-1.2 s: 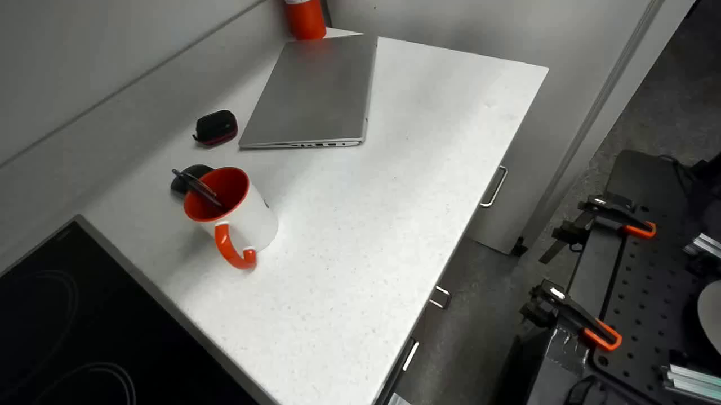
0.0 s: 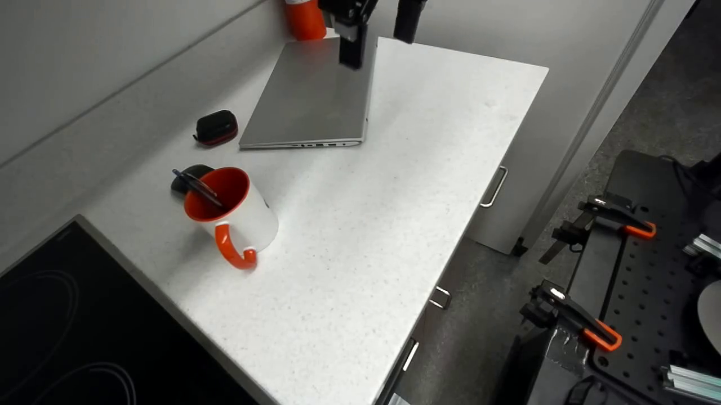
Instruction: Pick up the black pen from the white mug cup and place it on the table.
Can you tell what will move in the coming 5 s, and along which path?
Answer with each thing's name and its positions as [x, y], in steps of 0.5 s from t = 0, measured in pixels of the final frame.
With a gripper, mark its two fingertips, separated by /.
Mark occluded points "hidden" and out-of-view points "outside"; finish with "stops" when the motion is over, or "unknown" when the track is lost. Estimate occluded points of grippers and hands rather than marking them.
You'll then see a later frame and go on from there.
black pen: [211, 198] [211, 198] [211, 198] [211, 198] [211, 198] [211, 198] [211, 198] [211, 198] [213, 199] [211, 196] [191, 162]
gripper: [402, 39]/[354, 63] [392, 53]/[344, 80] [358, 78]/[310, 111] [267, 125]/[213, 166] [253, 129]/[197, 170] [238, 124]/[183, 166] [210, 140]/[151, 187] [216, 151]/[164, 195] [203, 167]/[177, 189] [189, 172]/[179, 180] [159, 124]/[147, 132]

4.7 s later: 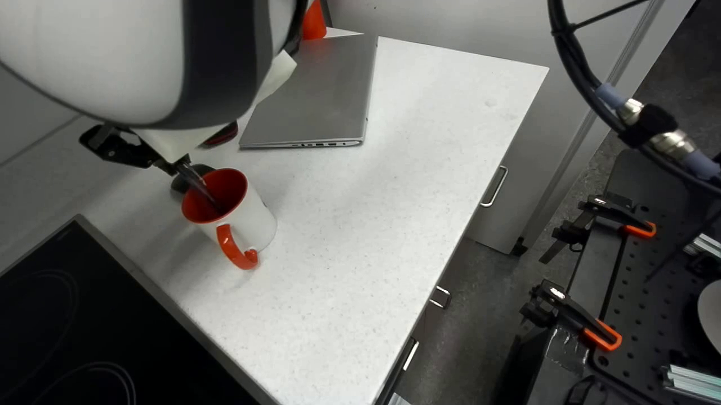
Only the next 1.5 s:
black pen: [208, 195] [185, 136] [292, 117] [356, 159]
gripper: [179, 162]/[169, 169] [136, 81]/[122, 88] [254, 79]/[246, 87] [333, 139]/[328, 147]

